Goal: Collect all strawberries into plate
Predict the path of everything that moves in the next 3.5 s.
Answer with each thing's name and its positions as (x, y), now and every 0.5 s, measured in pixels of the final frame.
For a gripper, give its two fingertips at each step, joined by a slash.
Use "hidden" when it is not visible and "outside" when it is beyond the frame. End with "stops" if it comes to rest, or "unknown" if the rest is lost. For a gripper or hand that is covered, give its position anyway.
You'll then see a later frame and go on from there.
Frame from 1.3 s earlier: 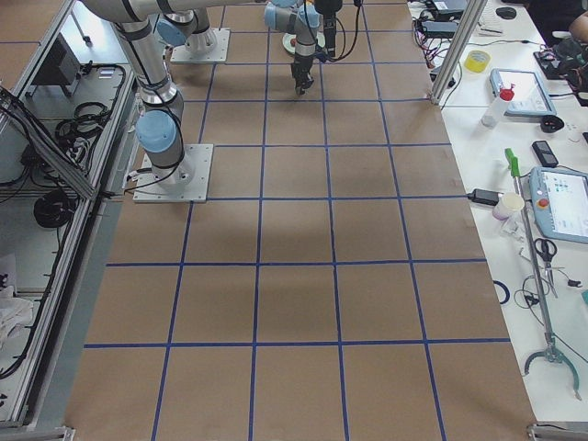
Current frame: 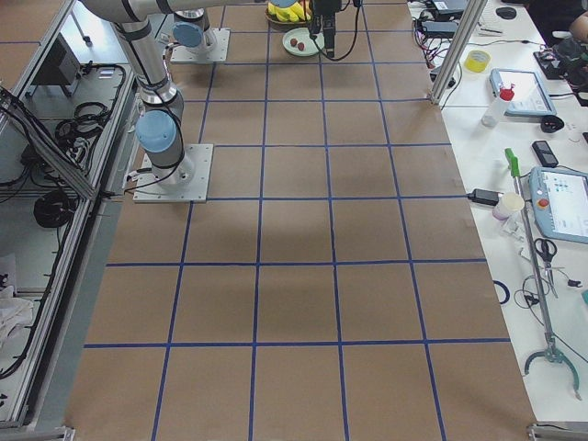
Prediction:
red strawberry: (313, 38) (308, 34) (307, 35) (305, 37) (302, 39) stops
robot's left gripper: (310, 35)/(311, 39) (305, 31)/(305, 35) (306, 33)/(305, 37) (309, 26)/(308, 35) outside/(313, 11) outside outside outside

